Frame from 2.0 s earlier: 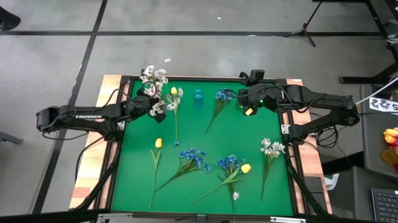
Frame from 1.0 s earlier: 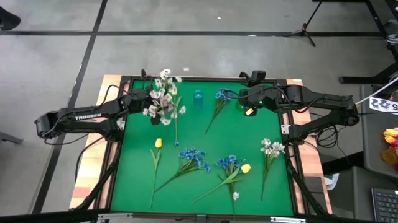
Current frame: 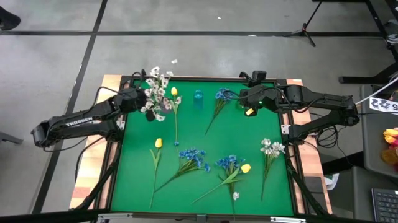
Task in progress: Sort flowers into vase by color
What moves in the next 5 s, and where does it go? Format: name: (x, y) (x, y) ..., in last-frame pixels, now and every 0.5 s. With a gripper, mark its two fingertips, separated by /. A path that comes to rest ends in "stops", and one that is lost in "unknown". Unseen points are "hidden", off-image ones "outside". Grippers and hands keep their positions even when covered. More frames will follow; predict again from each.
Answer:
robot's left gripper: (158, 95)/(161, 101) (162, 96)/(165, 103) (162, 96)/(163, 99) (161, 100)/(162, 100) (159, 96)/(162, 100) (153, 94)/(159, 101) (154, 106)/(159, 113) (162, 118)/(163, 120) (162, 115)/(162, 115) (165, 117)/(165, 117) (167, 115)/(167, 115)

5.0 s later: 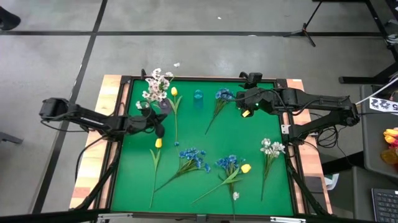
robot's left gripper: (167, 115)/(167, 115) (168, 111)/(168, 111) (165, 108)/(165, 108) (162, 107)/(162, 107) (160, 109)/(160, 109) (165, 108)/(165, 108) (164, 109)/(164, 109) (165, 135)/(165, 135) (175, 148)/(175, 148) (184, 145)/(184, 145) (184, 143)/(184, 144)
robot's right gripper: (238, 92)/(239, 85) (238, 92)/(239, 85) (238, 92)/(239, 85) (238, 92)/(239, 85) (238, 93)/(239, 86) (238, 93)/(239, 86) (239, 94)/(240, 87) (239, 94)/(240, 87) (238, 96)/(239, 89) (258, 128)/(260, 121) (262, 167)/(268, 161)

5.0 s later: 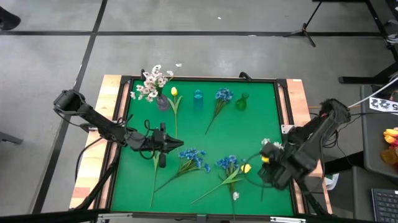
white flower bunch: (269, 161) (269, 161) (269, 161) (268, 162) (258, 149) (243, 129) (229, 110) (203, 114) (191, 116) stops
robot's left gripper: (184, 143)/(184, 144) (184, 140)/(184, 147) (184, 139)/(184, 146) (184, 137)/(185, 144) (184, 137)/(185, 144) (184, 137)/(185, 143) (185, 132)/(185, 139) (186, 125)/(184, 132) (190, 124)/(188, 132) (192, 120)/(191, 132) (191, 119)/(190, 132)
robot's right gripper: (263, 165)/(268, 159) (264, 178)/(274, 169) (261, 177)/(270, 170) (260, 178)/(268, 172) (261, 174)/(263, 173) (254, 154)/(254, 154) (236, 114)/(236, 114) (203, 117)/(203, 116) (191, 121)/(191, 120) stops

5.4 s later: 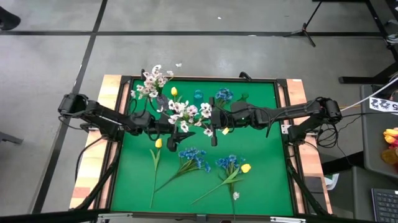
white flower bunch: (155, 87) (155, 87) (155, 87) (155, 87) (155, 87) (155, 87) (155, 87) (154, 86) (151, 85) (148, 84) (144, 83)
white flower bunch: (189, 118) (189, 117) (188, 115) (187, 112) (179, 107) (171, 102) (172, 99) (175, 98) (171, 94) (165, 90) (159, 85)
robot's left gripper: (196, 120)/(195, 133) (199, 119)/(198, 132) (198, 122)/(198, 124) (196, 115)/(196, 115) (179, 110)/(179, 110) (172, 97)/(172, 97) (173, 95)/(173, 95) (172, 90)/(172, 90) (169, 90)/(169, 90) (164, 88)/(165, 88) (160, 86)/(160, 86)
robot's right gripper: (190, 123)/(190, 122) (190, 124)/(190, 123) (190, 123)/(190, 122) (195, 123)/(195, 114) (221, 105)/(223, 94) (229, 105)/(231, 94) (229, 105)/(231, 95) (229, 106)/(231, 96) stops

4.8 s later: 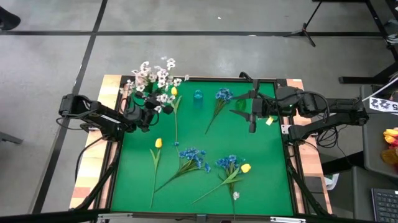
white flower bunch: (146, 84) (140, 83) (136, 82) (136, 84) (138, 85) (141, 85) (145, 85) (147, 86) (149, 86) stops
white flower bunch: (162, 87) (154, 82) (149, 81) (146, 79) (145, 79) (148, 80) (151, 81) (153, 84) (155, 84) (159, 84) (160, 84)
robot's left gripper: (162, 87)/(162, 87) (155, 84)/(155, 84) (153, 84)/(153, 84) (150, 82)/(150, 82) (153, 82)/(153, 82) (155, 83)/(155, 83) (160, 87)/(160, 87) (160, 91)/(160, 91) (160, 94)/(160, 94) (168, 93)/(169, 93) (162, 91)/(162, 91)

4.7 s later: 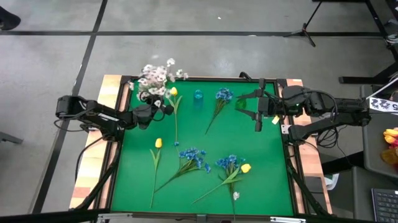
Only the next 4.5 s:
robot's left gripper: (164, 90)/(164, 90) (162, 92)/(162, 92) (163, 91)/(163, 92) (162, 90)/(162, 91) (164, 92)/(164, 92) (163, 91)/(167, 94) (160, 88)/(168, 93) (160, 84)/(168, 89) (160, 80)/(168, 85) (162, 82)/(170, 87)
robot's right gripper: (235, 108)/(236, 98) (235, 109)/(236, 98) (236, 109)/(237, 98) (236, 109)/(237, 99) (236, 109)/(237, 99) (237, 110)/(237, 100) (237, 110)/(238, 100) (237, 110)/(238, 100) (237, 111)/(238, 100) (228, 102)/(231, 93)

